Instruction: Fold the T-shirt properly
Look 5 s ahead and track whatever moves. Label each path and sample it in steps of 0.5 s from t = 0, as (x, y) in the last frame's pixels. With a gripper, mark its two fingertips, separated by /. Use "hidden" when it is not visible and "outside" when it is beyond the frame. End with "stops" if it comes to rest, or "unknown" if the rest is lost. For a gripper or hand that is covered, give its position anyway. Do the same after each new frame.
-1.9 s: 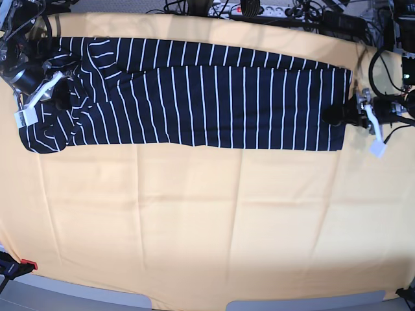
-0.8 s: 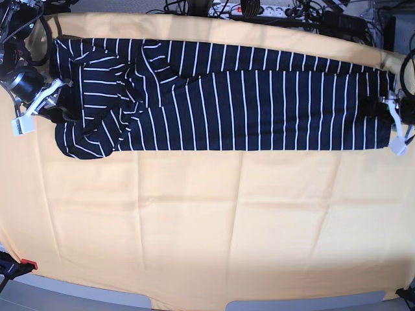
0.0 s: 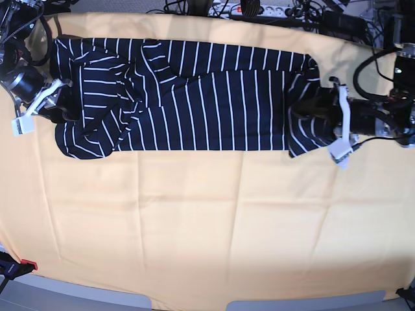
navy T-shirt with white stripes: (191, 98) (174, 98) (171, 98) (169, 98) (166, 98) stops
robot's left gripper: (296, 111)/(296, 110) (250, 117)/(250, 116) (234, 113)/(233, 112) (229, 111)/(223, 99) (207, 118)/(202, 102) (206, 109)/(206, 107) (207, 117)/(202, 103) (208, 122)/(202, 101) (183, 134)/(178, 111) (215, 159)/(212, 150) (259, 111)/(258, 111)
robot's right gripper: (81, 119)/(69, 123) (85, 118)/(73, 122) (85, 118)/(73, 122) (85, 118)/(73, 122) (85, 118)/(73, 122) (85, 117)/(73, 121) (86, 116)/(74, 120) (86, 115)/(74, 119) stops

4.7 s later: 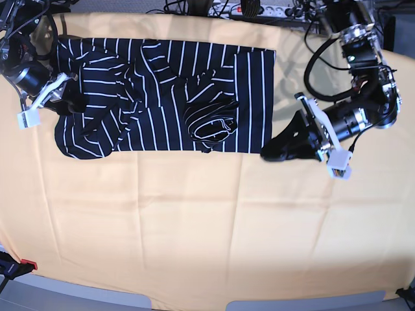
robot's left gripper: (263, 156)/(263, 156) (243, 110)/(243, 110) (194, 93)/(194, 93) (231, 130)/(231, 130) (258, 145)/(258, 145) (190, 96)/(190, 96) (190, 109)/(189, 109) (208, 97)/(208, 97) (161, 53)/(161, 52) (204, 127)/(204, 126) (155, 73)/(155, 73)

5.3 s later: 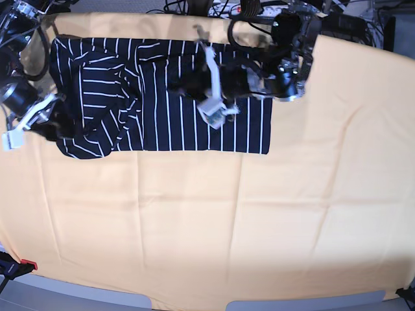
navy T-shirt with white stripes: (162, 98) (162, 98) (163, 98) (163, 97) (109, 100) (120, 106) (165, 101) (182, 95) stops
robot's left gripper: (168, 85)/(168, 85) (247, 122)/(246, 122) (284, 132)/(284, 131) (281, 130)/(281, 129) (280, 130)/(280, 130) (281, 130)/(281, 130) (280, 128)/(279, 128) (288, 128)/(288, 127) (287, 125)/(287, 125) (280, 118)/(280, 118) (253, 104)/(253, 104)
robot's right gripper: (78, 134)/(66, 138) (67, 109)/(50, 110) (92, 97)/(79, 99) (101, 91)/(100, 91) (36, 112)/(34, 112) (102, 107)/(100, 109) (195, 115)/(191, 119) (262, 70)/(251, 107) (182, 129)/(181, 130) (170, 134)/(169, 135) (160, 135)/(160, 136)

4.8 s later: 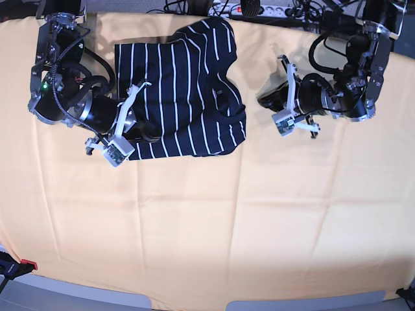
navy T-shirt with white stripes: (182, 95) (181, 95) (180, 95) (179, 95) (178, 96) (176, 106) (186, 128) (193, 134) stops
robot's left gripper: (262, 102)/(261, 102) (247, 119)/(247, 119) (250, 170)/(250, 170) (210, 76)/(210, 76) (198, 31)/(198, 30) (201, 61)/(201, 61) (231, 148)/(231, 148) (258, 209)/(258, 209) (278, 186)/(278, 186) (300, 117)/(300, 117) (317, 16)/(317, 15)
robot's right gripper: (162, 135)/(161, 136) (161, 135)/(160, 136) (159, 140)/(158, 141) (142, 171)/(142, 171) (153, 152)/(153, 152) (137, 147)/(137, 148) (144, 127)/(143, 128) (150, 91)/(150, 91) (105, 136)/(104, 137) (78, 84)/(77, 84) outside

